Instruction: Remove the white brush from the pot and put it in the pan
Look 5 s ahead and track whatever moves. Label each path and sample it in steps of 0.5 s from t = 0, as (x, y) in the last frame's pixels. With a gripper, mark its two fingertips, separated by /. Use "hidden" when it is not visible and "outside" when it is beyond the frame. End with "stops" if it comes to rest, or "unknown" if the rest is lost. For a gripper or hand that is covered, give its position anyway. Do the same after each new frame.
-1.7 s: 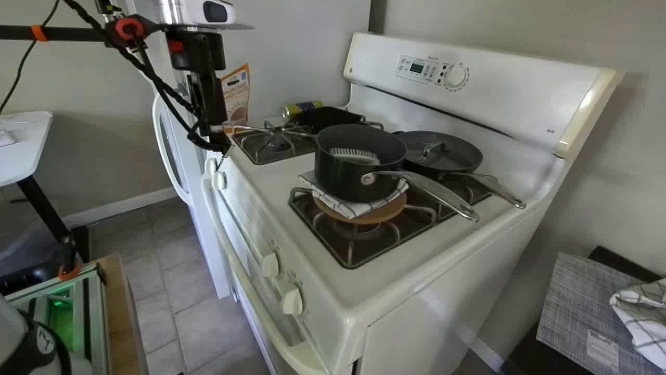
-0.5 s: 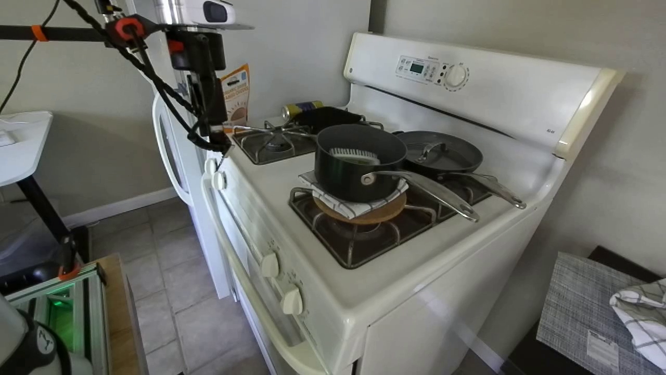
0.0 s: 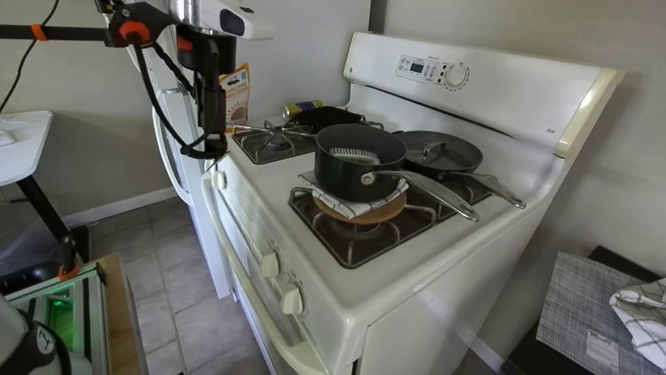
gripper: (213, 153)/(206, 130) (202, 150)/(208, 110) (201, 147)/(208, 104) (208, 144)/(216, 102) (282, 108)/(278, 73) (347, 132)/(333, 105) (364, 133)/(351, 106) (374, 141)/(362, 117) (361, 155)/(357, 143) (357, 165)/(351, 149) (357, 166)/(353, 151)

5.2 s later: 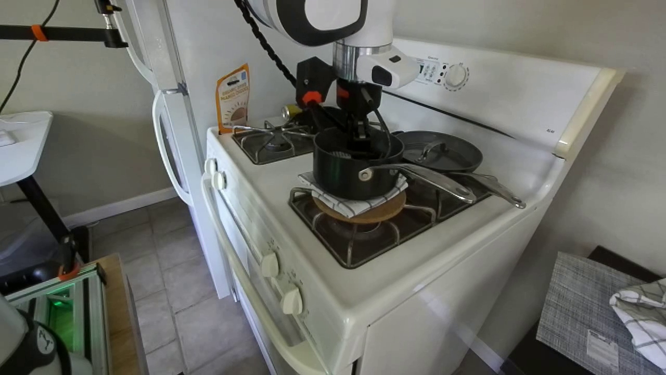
white scrub brush: (354, 160) (353, 155) (352, 134) (356, 113) (370, 92) (383, 71) (398, 72) (412, 104) (419, 127) (420, 133) (417, 134)
gripper: (356, 171)/(353, 157) (354, 178)/(352, 170) (357, 160)/(354, 151) (355, 112)/(351, 104) (356, 87)/(351, 79) (387, 69)/(381, 62) (398, 78)/(388, 74) (417, 112)/(407, 111) (424, 133)/(414, 132) stops

